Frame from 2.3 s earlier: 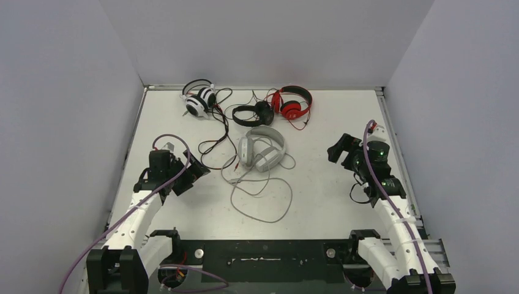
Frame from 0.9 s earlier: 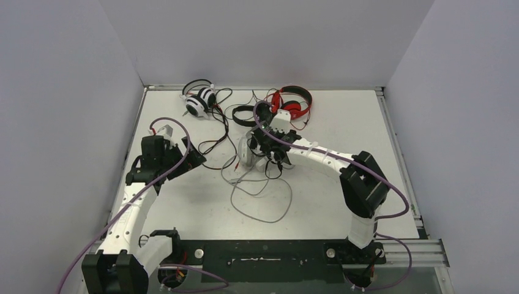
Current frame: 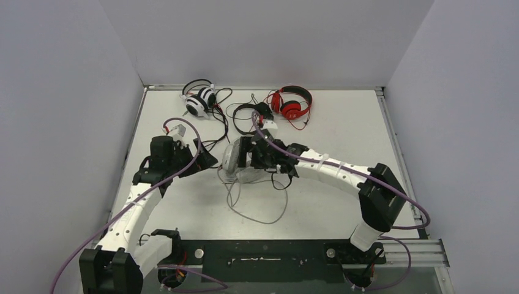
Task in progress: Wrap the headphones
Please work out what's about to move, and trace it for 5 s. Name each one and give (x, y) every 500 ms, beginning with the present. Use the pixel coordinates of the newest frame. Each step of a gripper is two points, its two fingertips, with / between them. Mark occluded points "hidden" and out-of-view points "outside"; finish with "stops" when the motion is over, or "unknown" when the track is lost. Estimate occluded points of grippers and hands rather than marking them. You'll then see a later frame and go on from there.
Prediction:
white headphones with grey cable: (247, 158) (248, 159) (250, 159) (248, 162) (245, 165) (245, 166) (245, 166) (255, 155) (269, 140) (278, 141) (278, 164)
robot's left gripper: (198, 167)/(217, 160) (215, 164)/(236, 162) (216, 162)/(235, 161) (220, 156)/(232, 156) (217, 163)/(227, 164) (218, 164)/(227, 165) (218, 164)/(227, 165) (212, 153)/(233, 153) (218, 154)/(235, 156) (225, 157)/(241, 161) (227, 163)/(245, 167)
robot's right gripper: (238, 162)/(262, 162) (263, 147)/(284, 144) (260, 153)/(274, 148) (258, 157)/(268, 151) (256, 147)/(273, 139) (254, 156)/(269, 147) (258, 159)/(269, 153) (270, 147)/(274, 145) (296, 126)/(301, 125) (308, 128)/(313, 127) (303, 170)/(307, 169)

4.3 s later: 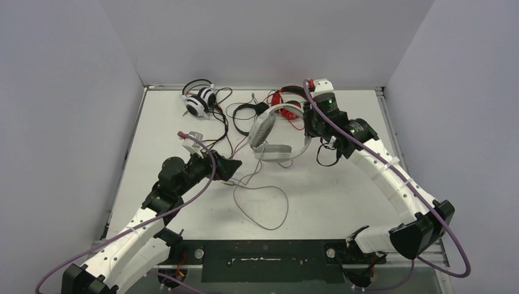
white headphones with grey cable: (278, 134) (278, 156) (277, 176) (276, 176) (275, 176) (274, 173) (273, 169) (278, 144) (285, 113) (286, 98) (283, 89)
robot's left gripper: (224, 157)/(241, 161) (226, 158)/(243, 162) (236, 164)/(255, 171) (250, 164)/(267, 172) (256, 164)/(263, 169) (254, 166)/(262, 170) (247, 154)/(267, 163) (234, 153)/(253, 162) (244, 157)/(260, 169) (267, 160)/(281, 176) (260, 154)/(278, 167)
robot's right gripper: (306, 125)/(311, 124) (303, 161)/(308, 160) (301, 169)/(305, 169) (301, 169)/(305, 169) (296, 173)/(305, 171) (295, 172)/(305, 170) (298, 166)/(302, 166) (318, 119)/(322, 119) (323, 104)/(328, 104) (315, 102)/(319, 102) (313, 89)/(317, 90)

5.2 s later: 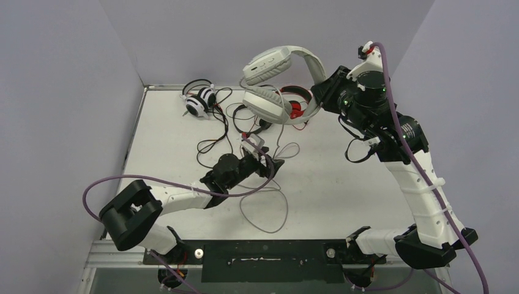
white headphones with grey cable: (282, 85) (284, 91) (287, 97) (285, 104) (283, 110) (277, 134) (270, 165) (271, 174) (280, 162) (286, 105) (290, 70)
robot's left gripper: (270, 149)/(283, 160) (288, 171)/(288, 172) (309, 190)/(309, 190) (287, 201)/(287, 201) (267, 186)/(269, 187) (247, 154)/(248, 154) (244, 126)/(246, 126) (233, 105)/(236, 106) (235, 103)/(237, 103) (225, 137)/(235, 138) (256, 149)/(270, 164)
robot's right gripper: (313, 88)/(317, 89) (320, 82)/(324, 84) (315, 107)/(319, 109) (325, 101)/(328, 103) (317, 104)/(321, 105) (295, 142)/(298, 142) (286, 169)/(289, 167) (299, 161)/(303, 159) (315, 149)/(319, 148) (321, 109)/(325, 109) (324, 70)/(328, 71)

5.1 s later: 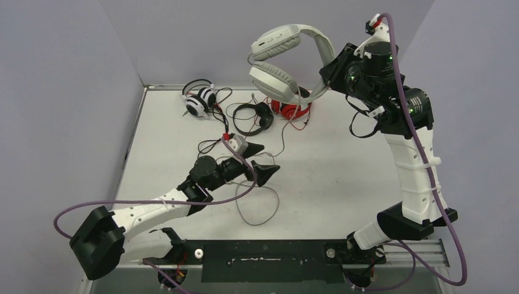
white headphones with grey cable: (290, 64) (324, 63) (357, 61) (369, 61) (345, 63) (321, 66) (292, 67) (288, 63) (297, 61) (301, 62) (291, 98)
robot's left gripper: (264, 146)/(279, 165) (284, 129)/(296, 138) (182, 124)/(199, 118) (103, 152)/(111, 137) (93, 184)/(93, 170) (165, 124)/(183, 113) (198, 124)/(216, 124) (237, 140)/(254, 148) (285, 150)/(302, 166) (298, 165)/(307, 172) (271, 144)/(272, 144)
robot's right gripper: (321, 71)/(326, 72) (330, 64)/(334, 66) (418, 49)/(422, 53) (421, 83)/(425, 88) (453, 89)/(456, 94) (380, 74)/(386, 77) (315, 60)/(320, 60) (321, 67)/(325, 68) (332, 64)/(336, 66) (333, 66)/(337, 68) (312, 118)/(316, 118)

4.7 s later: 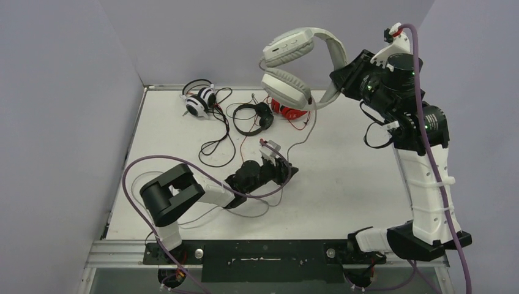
white headphones with grey cable: (302, 69) (284, 119) (265, 166) (273, 167) (283, 163) (291, 136) (299, 109) (297, 102) (293, 101) (292, 111) (291, 124)
robot's left gripper: (292, 164)/(297, 168) (258, 127)/(259, 127) (245, 112)/(246, 112) (251, 119)/(253, 119) (265, 135)/(267, 136) (235, 141)/(253, 143) (226, 142)/(245, 147) (253, 155)/(266, 174) (270, 163)/(276, 187) (282, 169)/(282, 171) (261, 142)/(261, 142)
robot's right gripper: (331, 74)/(336, 75) (307, 140)/(310, 139) (293, 161)/(297, 160) (298, 168)/(302, 167) (313, 159)/(317, 158) (320, 146)/(325, 146) (334, 112)/(338, 113) (329, 109)/(334, 110) (324, 108)/(328, 109) (323, 108)/(328, 109) (323, 126)/(327, 126)

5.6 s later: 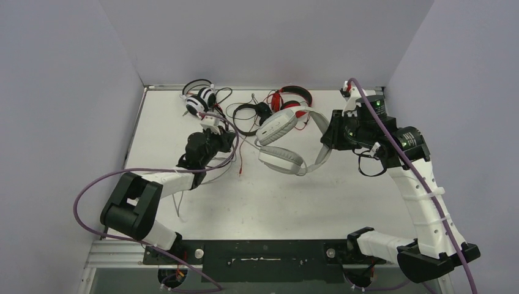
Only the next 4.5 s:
white headphones with grey cable: (291, 141) (283, 160) (275, 179) (283, 169) (289, 155) (290, 146) (287, 135) (284, 125) (286, 121) (305, 71)
robot's left gripper: (234, 133)/(235, 133) (246, 123)/(246, 124) (251, 125)/(252, 125) (264, 138)/(265, 138) (278, 162)/(278, 162) (282, 147)/(282, 147) (295, 159)/(296, 159) (297, 177)/(300, 179) (299, 181)/(301, 183) (290, 199)/(293, 201)
robot's right gripper: (321, 140)/(325, 140) (298, 162)/(302, 161) (296, 174)/(299, 172) (313, 165)/(317, 163) (321, 149)/(325, 149) (317, 146)/(321, 146) (315, 147)/(319, 148) (309, 132)/(313, 133) (315, 122)/(320, 123) (334, 80)/(338, 82)

